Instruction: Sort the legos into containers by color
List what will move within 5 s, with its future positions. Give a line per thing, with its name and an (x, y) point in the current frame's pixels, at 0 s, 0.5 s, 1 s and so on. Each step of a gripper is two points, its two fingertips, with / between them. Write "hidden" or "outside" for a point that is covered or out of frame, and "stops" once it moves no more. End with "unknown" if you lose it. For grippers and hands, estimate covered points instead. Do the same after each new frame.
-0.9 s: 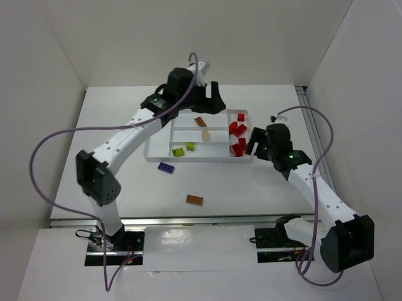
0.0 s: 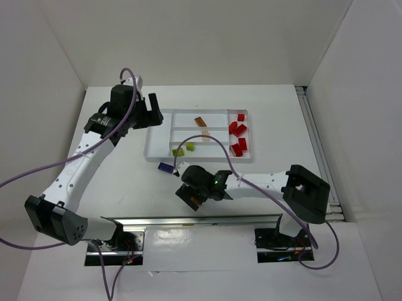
brown lego brick: (195, 200) hidden hidden hidden (212, 119) stops
robot's left gripper: (140, 120)/(161, 117) (136, 123)/(157, 119) (128, 139)/(147, 132) (154, 166)/(171, 159) (161, 172)/(179, 164) (162, 173)/(177, 165) (163, 174)/(175, 166) (155, 180)/(165, 173) (146, 176)/(164, 167) (155, 169)/(172, 167) (163, 171)/(170, 170)
robot's right gripper: (191, 203)/(203, 187) (193, 201)/(197, 194) (195, 150)/(201, 147) (208, 115)/(215, 114) (206, 114)/(219, 112) (213, 115)/(229, 113) (216, 117)/(233, 116) (217, 121)/(234, 119) stops

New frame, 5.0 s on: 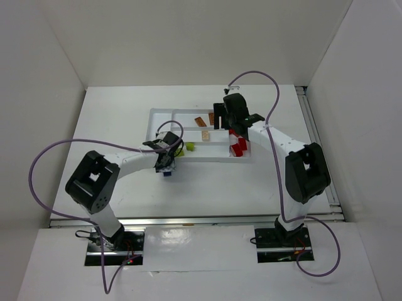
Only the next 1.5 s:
dark blue lego brick: (167, 170) (162, 166) (159, 138) (159, 138)
robot's left gripper: (163, 171)/(170, 170) (158, 169)/(165, 168) (157, 133)/(164, 131) (152, 133)/(170, 129)
robot's right gripper: (217, 123)/(233, 121) (219, 123)/(236, 123) (228, 120)/(246, 122) (233, 126)/(254, 130)

